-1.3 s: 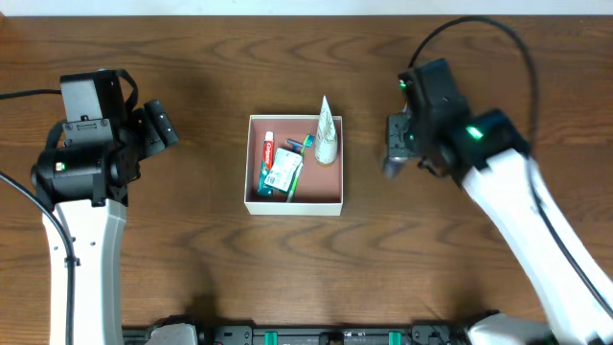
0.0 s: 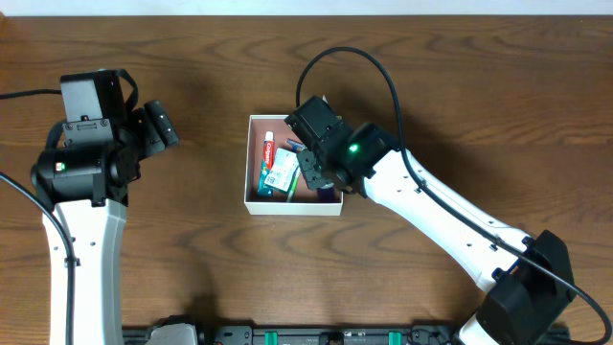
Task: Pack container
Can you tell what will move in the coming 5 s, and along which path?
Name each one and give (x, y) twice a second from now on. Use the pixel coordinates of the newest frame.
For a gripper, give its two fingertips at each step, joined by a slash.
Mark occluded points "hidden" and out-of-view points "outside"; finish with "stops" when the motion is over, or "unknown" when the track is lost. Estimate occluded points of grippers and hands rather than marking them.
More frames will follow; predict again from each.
left gripper: (174, 141)/(157, 103) (174, 141)/(157, 103) (174, 141)/(157, 103) (174, 141)/(157, 103) (174, 141)/(157, 103) (174, 141)/(157, 103) (174, 141)/(157, 103) (174, 141)/(157, 103) (174, 141)/(157, 103) (173, 144)/(155, 106) (190, 202)/(172, 170)
right gripper: (314, 185)/(339, 177) (309, 182)/(343, 174) (367, 151)/(367, 113) (410, 173)/(411, 125) (426, 198)/(430, 150) (439, 219)/(447, 175) (449, 239)/(459, 197) (446, 244)/(457, 203) stops

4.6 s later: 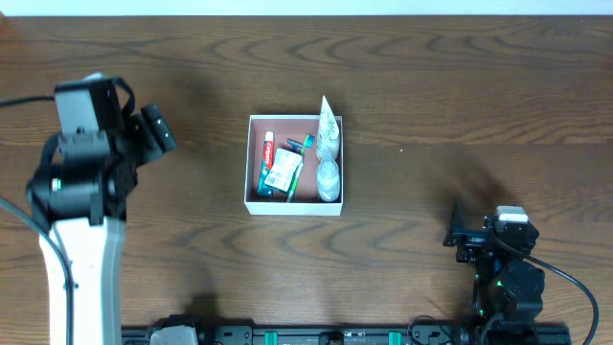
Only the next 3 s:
left gripper: (172, 146)/(154, 107) (194, 216)/(176, 186) (207, 248)/(191, 219) (216, 273)/(202, 245) stops

